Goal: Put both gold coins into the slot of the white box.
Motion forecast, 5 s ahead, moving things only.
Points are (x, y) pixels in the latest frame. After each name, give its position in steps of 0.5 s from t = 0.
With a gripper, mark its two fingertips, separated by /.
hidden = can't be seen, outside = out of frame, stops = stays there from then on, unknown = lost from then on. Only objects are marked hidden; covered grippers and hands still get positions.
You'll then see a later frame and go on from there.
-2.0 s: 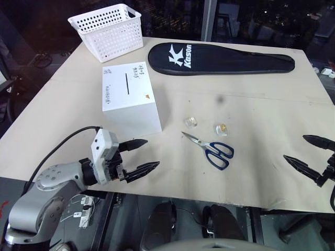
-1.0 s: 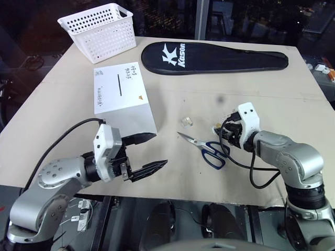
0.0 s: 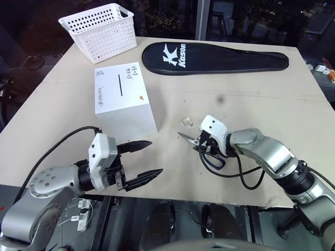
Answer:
blue-handled scissors: (208, 150) (241, 178) (289, 154) (289, 155) hidden hidden hidden hidden hidden (287, 153) (287, 153)
gold coin: hidden (225, 129) (221, 127) (221, 127) (219, 127) hidden hidden hidden hidden (187, 134) (184, 135)
left gripper: (152, 143)/(163, 169) (152, 141)/(164, 167) (163, 136)/(173, 164) (162, 134)/(172, 161) (162, 135)/(173, 162) (161, 136)/(172, 162) (160, 136)/(172, 162) (163, 134)/(174, 156) (171, 128)/(179, 144) (178, 126)/(183, 137) (181, 131)/(184, 139)
right gripper: (199, 139)/(193, 148) (229, 165)/(226, 170) (286, 143)/(282, 147) (234, 122)/(224, 129) (221, 126)/(215, 131) (220, 126)/(216, 130) (219, 126)/(216, 129) (213, 126)/(211, 129) (199, 128)/(197, 131) (189, 130)/(188, 133) (186, 132)/(185, 136)

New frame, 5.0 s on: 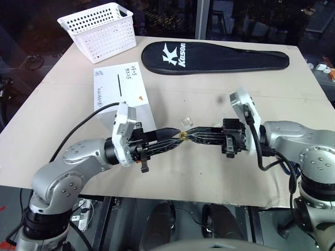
gold coin: (184, 135) (182, 135) (165, 114) (117, 71) hidden hidden hidden hidden hidden hidden hidden
left gripper: (181, 131)/(184, 139) (182, 131)/(185, 138) (164, 115)/(167, 118) (116, 73)/(119, 73) (118, 76)/(121, 76) (115, 77)/(124, 77) (114, 87)/(131, 90) (131, 118)/(145, 132) (139, 130)/(152, 150) stops
right gripper: (186, 132)/(185, 136) (185, 131)/(184, 136) (202, 112)/(199, 126) (242, 72)/(234, 106) (247, 63)/(241, 98) (246, 68)/(239, 104) (233, 79)/(226, 109) (202, 107)/(195, 121) (189, 119)/(183, 125) (189, 120)/(186, 124) (189, 120)/(187, 123)

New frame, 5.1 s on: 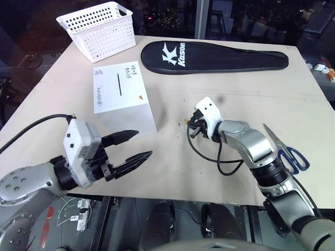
gold coin: (187, 121) (190, 117) (184, 123) (182, 128) (182, 129) (181, 126) (182, 124) (183, 122) (183, 124) (183, 130) (181, 132)
left gripper: (139, 132)/(152, 152) (140, 121)/(153, 137) (168, 119)/(169, 122) (174, 120)/(176, 123) (175, 122)/(177, 126) (175, 125)/(176, 129) (176, 124)/(177, 127) (177, 122)/(178, 125) (178, 123)/(179, 126) (179, 125)/(180, 128) (179, 128)/(181, 133)
right gripper: (189, 120)/(187, 123) (192, 117)/(191, 120) (187, 122)/(185, 126) (187, 127)/(184, 132) (186, 127)/(183, 132) (185, 125)/(183, 131) (186, 124)/(183, 130) (187, 122)/(184, 128) (187, 124)/(184, 129) (186, 129)/(183, 135) (186, 131)/(183, 137)

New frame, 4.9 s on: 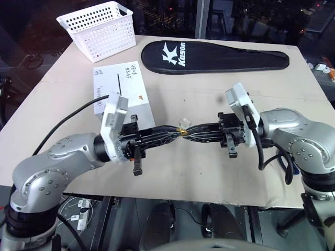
gold coin: (182, 132) (181, 132) (175, 140) (175, 135) (178, 135) (180, 133) (179, 129) hidden hidden hidden hidden
left gripper: (179, 128)/(181, 133) (178, 130)/(181, 135) (174, 141)/(177, 145) (174, 139)/(175, 143) (176, 127)/(182, 143) (182, 130)/(183, 134) (169, 113)/(171, 116) (115, 53)/(118, 53) (118, 75)/(121, 75) (120, 77)/(123, 77) (124, 79)/(127, 79)
right gripper: (186, 131)/(183, 136) (185, 131)/(182, 137) (180, 137)/(178, 141) (180, 134)/(178, 140) (182, 133)/(181, 138) (185, 132)/(183, 139) (193, 117)/(193, 138) (233, 62)/(224, 96) (244, 58)/(234, 90) (244, 60)/(235, 93) (244, 64)/(236, 96)

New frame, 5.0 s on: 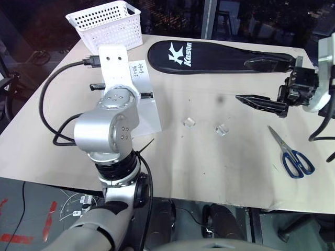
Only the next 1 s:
left gripper: (124, 79)/(127, 79) (114, 78)/(131, 76) (146, 95)/(160, 104)
right gripper: (244, 64)/(236, 96) (244, 65)/(236, 98) (254, 85)/(245, 113)

